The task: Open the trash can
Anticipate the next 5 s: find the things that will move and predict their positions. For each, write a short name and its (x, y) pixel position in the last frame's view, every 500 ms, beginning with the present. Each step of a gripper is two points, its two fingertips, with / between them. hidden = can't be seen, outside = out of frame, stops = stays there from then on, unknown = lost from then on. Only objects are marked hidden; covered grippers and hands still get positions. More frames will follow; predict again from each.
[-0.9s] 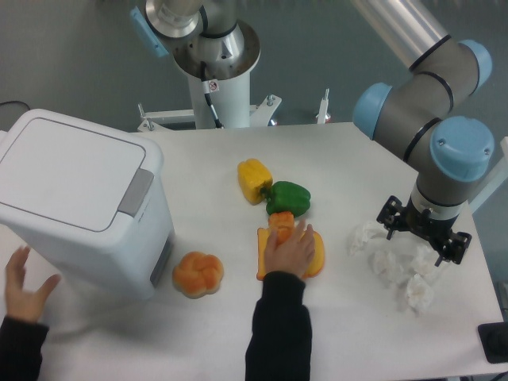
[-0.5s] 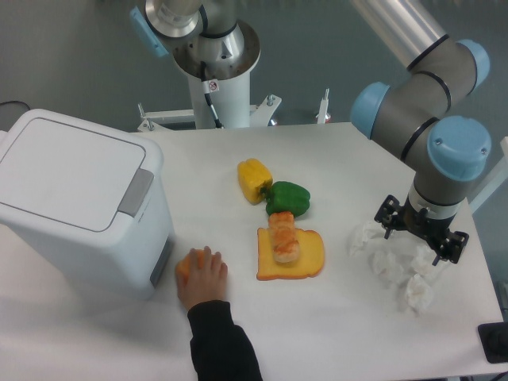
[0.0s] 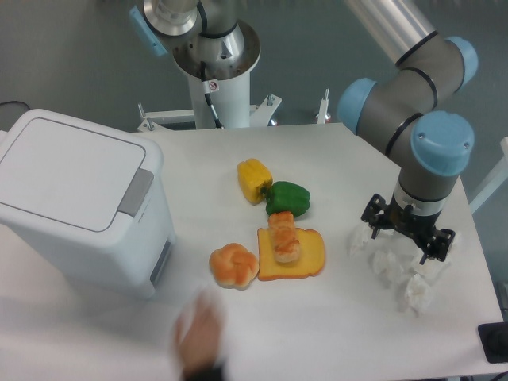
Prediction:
gripper: (418, 256)/(375, 232) (405, 249)/(353, 236) (387, 237)/(332, 226) (355, 236)/(299, 231) (292, 231)/(235, 226) (274, 232)/(218, 227) (246, 219)/(188, 209) (219, 209)/(162, 197) (203, 208)/(147, 196) stops

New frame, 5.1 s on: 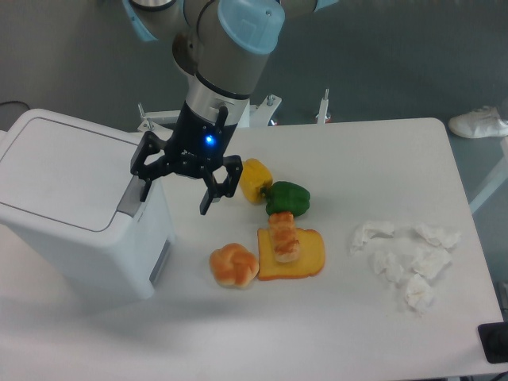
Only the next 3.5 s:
gripper: (202, 209)/(147, 197) (201, 209)/(146, 197) (201, 209)/(146, 196) (216, 208)/(160, 196) (324, 239)/(271, 228) (383, 253)/(333, 239) (423, 255)/(375, 237) (431, 258)/(384, 238)

